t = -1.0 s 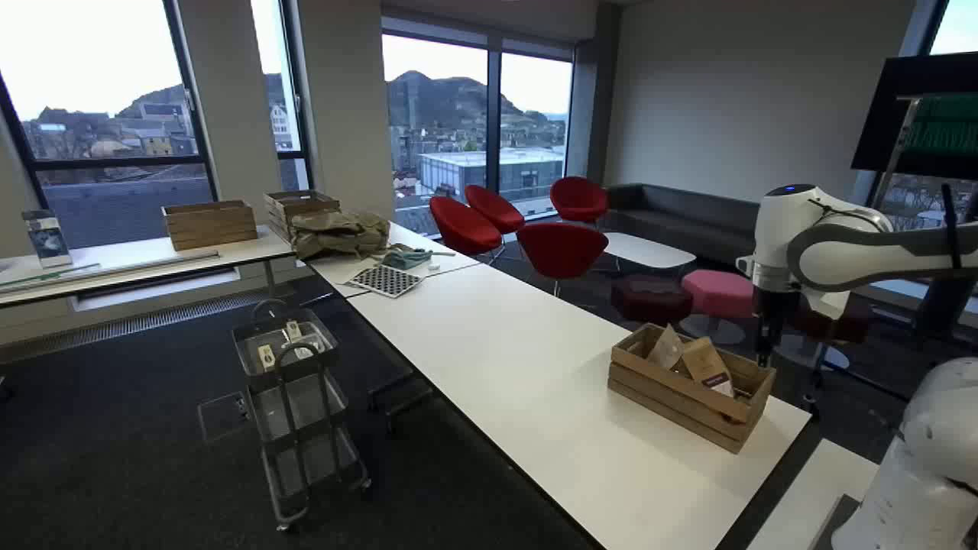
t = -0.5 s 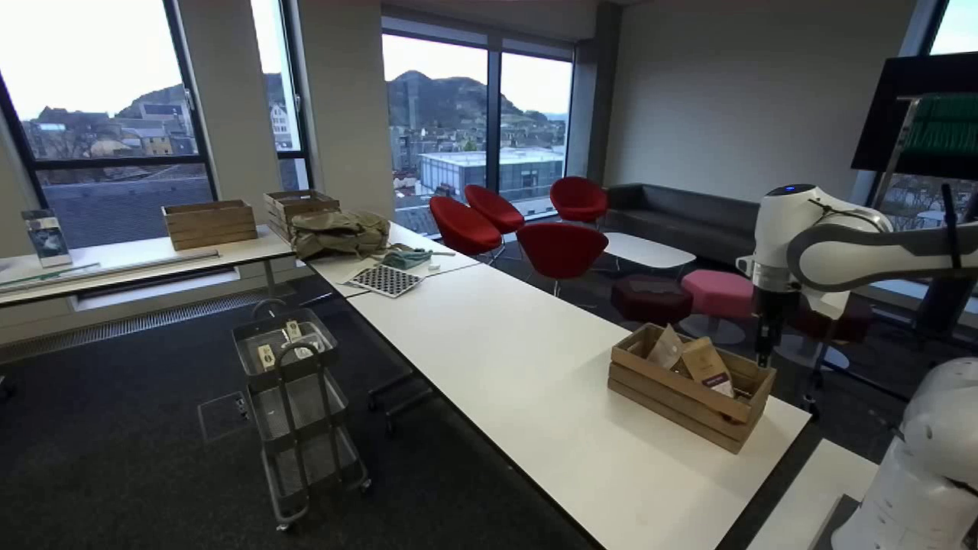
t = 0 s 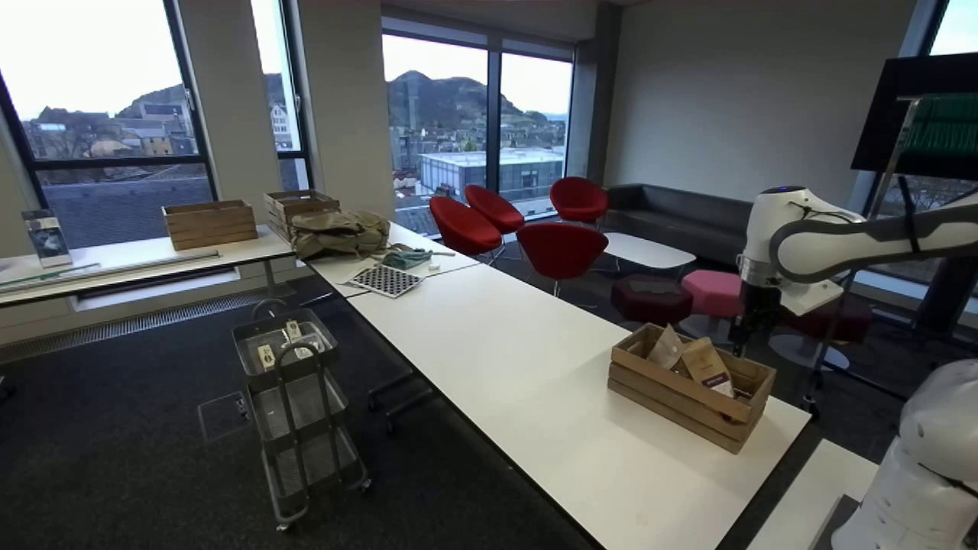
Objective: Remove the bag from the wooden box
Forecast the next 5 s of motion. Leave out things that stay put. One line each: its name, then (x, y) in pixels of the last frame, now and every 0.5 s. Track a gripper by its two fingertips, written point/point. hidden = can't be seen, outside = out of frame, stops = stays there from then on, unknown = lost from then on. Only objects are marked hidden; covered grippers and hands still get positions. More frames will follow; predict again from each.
gripper: (762, 344)/(738, 357) (754, 341)/(724, 347) (749, 338)/(715, 342) (738, 332)/(701, 329) (738, 338)/(701, 333) (737, 338)/(701, 332) (727, 337)/(693, 330) (718, 342)/(684, 335) (720, 352)/(686, 347) (726, 353)/(691, 348) (721, 355)/(703, 353)

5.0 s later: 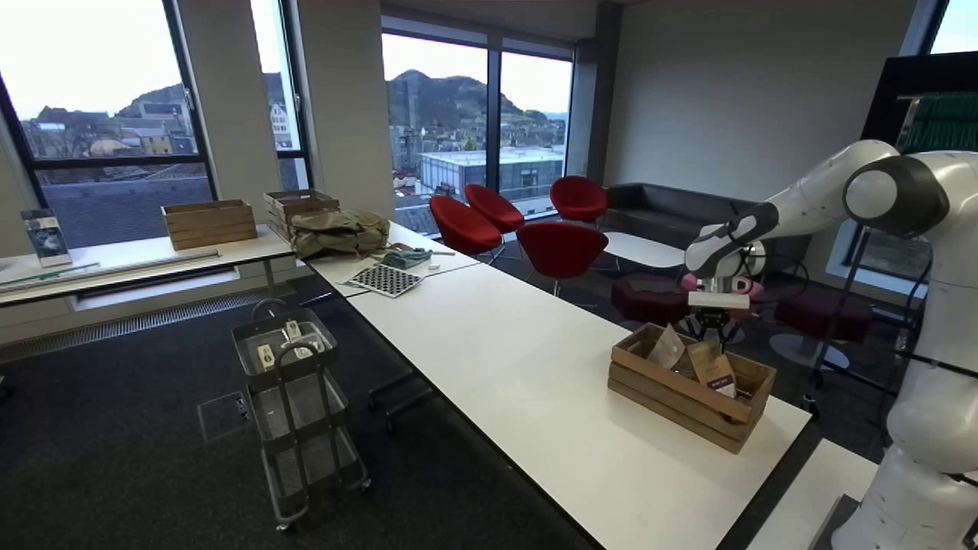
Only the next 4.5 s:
brown paper bag with white label: (714, 376) (716, 377) (725, 362) (726, 340) (708, 332) (686, 356) (671, 383) (655, 405) (649, 422) (649, 426)
gripper: (721, 355)/(703, 353) (712, 353)/(712, 353) (727, 337)/(726, 337) (739, 307)/(739, 307) (713, 300)/(713, 300) (686, 322)/(686, 322) (665, 353)/(665, 353) (647, 378)/(647, 378) (637, 396)/(637, 397) (651, 379)/(646, 393)

